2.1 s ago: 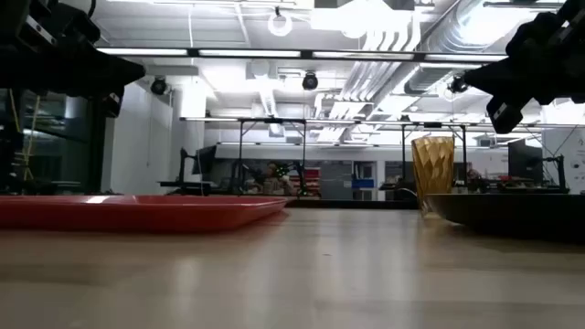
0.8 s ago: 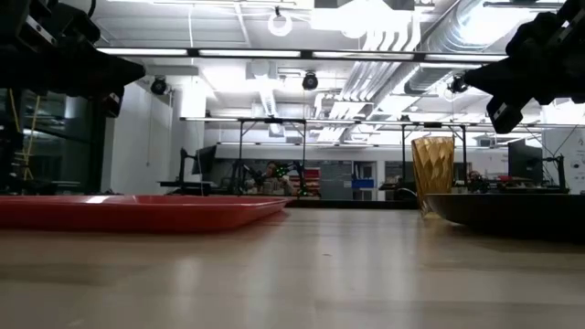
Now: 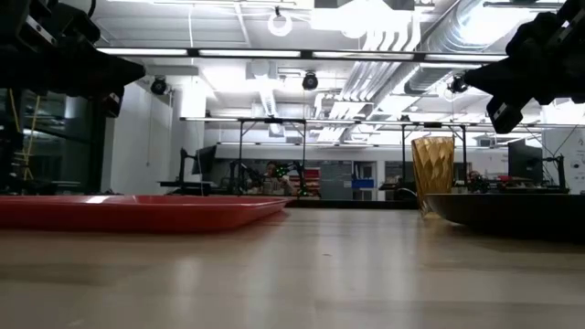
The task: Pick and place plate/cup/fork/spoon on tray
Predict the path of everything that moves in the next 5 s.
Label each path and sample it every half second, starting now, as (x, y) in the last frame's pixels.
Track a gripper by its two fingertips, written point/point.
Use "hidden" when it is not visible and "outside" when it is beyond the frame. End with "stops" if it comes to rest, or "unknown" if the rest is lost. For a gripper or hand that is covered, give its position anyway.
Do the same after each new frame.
amber faceted cup: (433, 175) (433, 175) (433, 175) (433, 175) (433, 175) (433, 175) (433, 175) (424, 171) (391, 165) (345, 164) (298, 162)
robot's left gripper: (143, 72)/(143, 72) (143, 72)/(143, 72) (144, 51)/(144, 51) (152, 30)/(152, 30) (200, 5)/(200, 4) (207, 3)/(207, 3) (212, 10)/(212, 9) (212, 8)/(212, 8) (212, 9)/(212, 8) outside outside
robot's right gripper: (464, 81)/(464, 81) (464, 80)/(464, 80) (464, 81)/(464, 81) (464, 81)/(464, 81) (470, 16)/(470, 16) (437, 43)/(443, 49) (411, 121)/(426, 125) (412, 154)/(423, 155) (347, 89)/(347, 89) (274, 89)/(274, 89) (261, 139)/(261, 139)

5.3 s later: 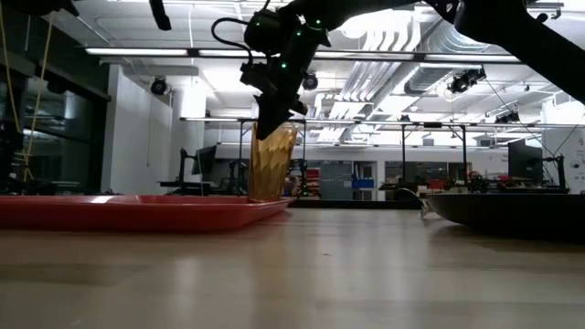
amber faceted cup: (271, 162) (263, 162) stops
black plate: (535, 215) (535, 215) (535, 215) (535, 215) (535, 215) (535, 215) (535, 215) (534, 208) (527, 198) (431, 117) (332, 64)
robot's right gripper: (259, 140)/(260, 140) (252, 137)/(257, 139) (241, 130)/(253, 135) (253, 73)/(261, 82) (346, 68)/(353, 78) (452, 147)/(479, 155) (491, 178)/(511, 183) (515, 205)/(523, 204) (522, 218)/(527, 216) (495, 160)/(496, 160) (363, 115)/(363, 115)

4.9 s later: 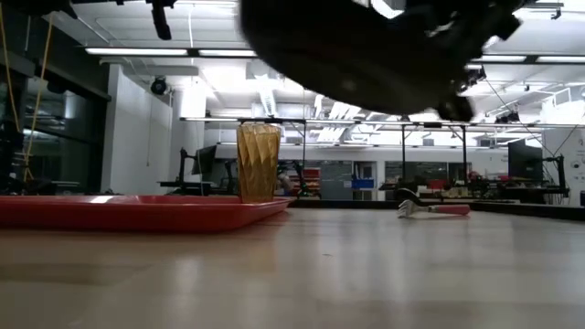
amber faceted cup: (259, 163) (259, 163) (259, 163) (259, 163) (259, 163) (259, 163) (259, 163) (259, 163) (259, 163) (258, 163) (238, 149)
black plate: (355, 52) (240, 110) (125, 168) (147, 184) (154, 186) (153, 192) stops
robot's right gripper: (393, 112)/(393, 113) (284, 145)/(284, 145) (225, 183)/(225, 183) (241, 194)/(241, 194) (239, 192)/(243, 194) (240, 182)/(263, 190) (276, 121)/(293, 123) (281, 85)/(295, 95) (263, 115)/(279, 125) (263, 141)/(280, 149) (242, 128)/(243, 129)

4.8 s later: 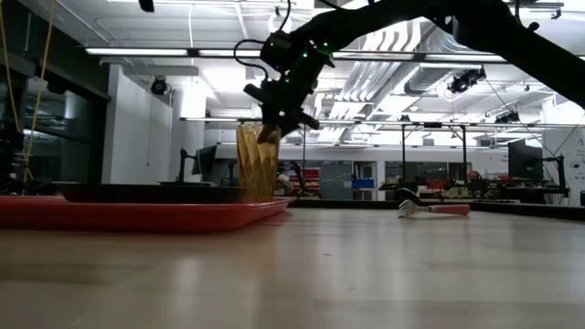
amber faceted cup: (258, 163) (209, 129) (183, 144) (197, 161) (195, 162) (193, 163) (190, 164) stops
robot's left gripper: outside outside outside outside outside outside outside (206, 105)/(206, 105) (189, 126)/(189, 126) (175, 126)/(184, 126) (162, 145)/(175, 144)
robot's right gripper: (260, 142)/(265, 145) (231, 115)/(232, 115) (211, 129)/(211, 129) (220, 145)/(221, 146) (210, 136)/(217, 140) (203, 127)/(216, 138) (246, 108)/(258, 115) (272, 102)/(284, 108) (273, 109)/(285, 115) stops

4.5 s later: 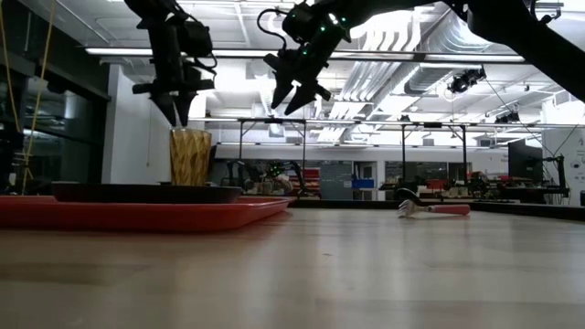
amber faceted cup: (190, 164) (186, 163) (183, 161) (172, 161) (158, 163) stops
robot's left gripper: (175, 126)/(184, 126) (162, 145)/(175, 144) (171, 144)/(172, 144) (148, 131)/(148, 131) (144, 142)/(145, 142) (144, 139)/(152, 139) (150, 107)/(166, 105) (173, 26)/(183, 12) outside outside outside
robot's right gripper: (272, 108)/(284, 114) (272, 108)/(284, 114) (270, 108)/(282, 114) (270, 107)/(282, 113) (267, 107)/(280, 112) (267, 107)/(280, 112) (267, 107)/(280, 112) (325, 115)/(331, 123) (325, 95)/(328, 106) (334, 66)/(337, 78) (448, 75)/(455, 97)

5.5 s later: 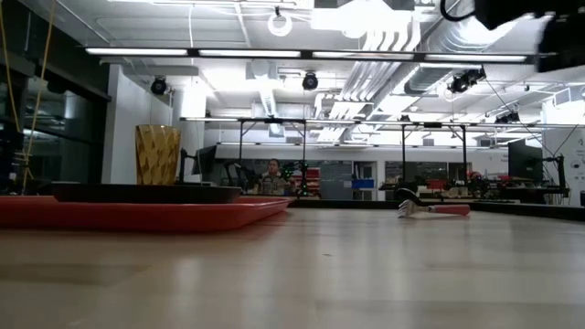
spoon with dark brown handle: hidden hidden hidden hidden hidden hidden hidden (574, 221) (527, 198) (507, 192) (504, 190)
robot's left gripper: outside outside outside outside outside outside outside outside outside outside (330, 59)/(320, 17)
robot's right gripper: outside outside outside outside outside outside outside outside outside (582, 124)/(582, 124) (576, 118)/(576, 118)

